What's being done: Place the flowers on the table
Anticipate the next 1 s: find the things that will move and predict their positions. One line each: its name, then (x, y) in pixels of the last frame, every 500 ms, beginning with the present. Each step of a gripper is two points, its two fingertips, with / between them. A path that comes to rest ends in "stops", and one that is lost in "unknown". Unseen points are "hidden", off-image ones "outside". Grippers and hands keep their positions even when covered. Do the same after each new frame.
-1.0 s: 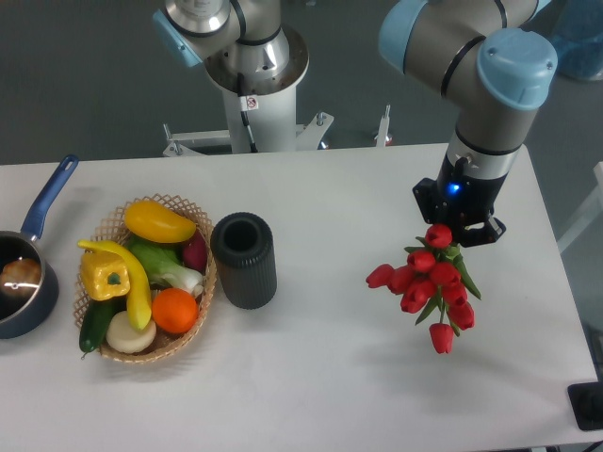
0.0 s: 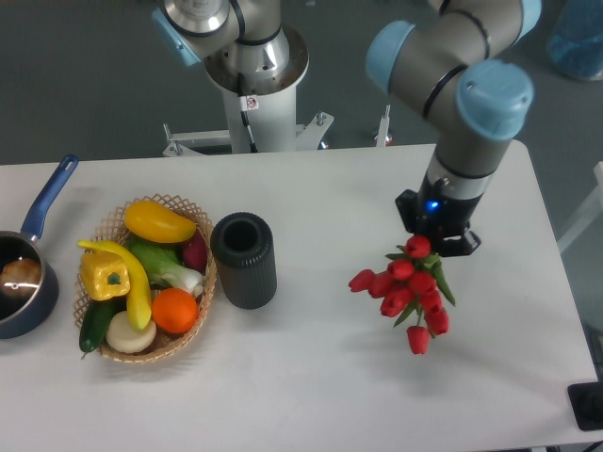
red tulip bouquet: (409, 288) (367, 299) (345, 306)
black robot gripper: (426, 254)/(437, 260) (395, 257)/(414, 273) (372, 250)/(409, 283)

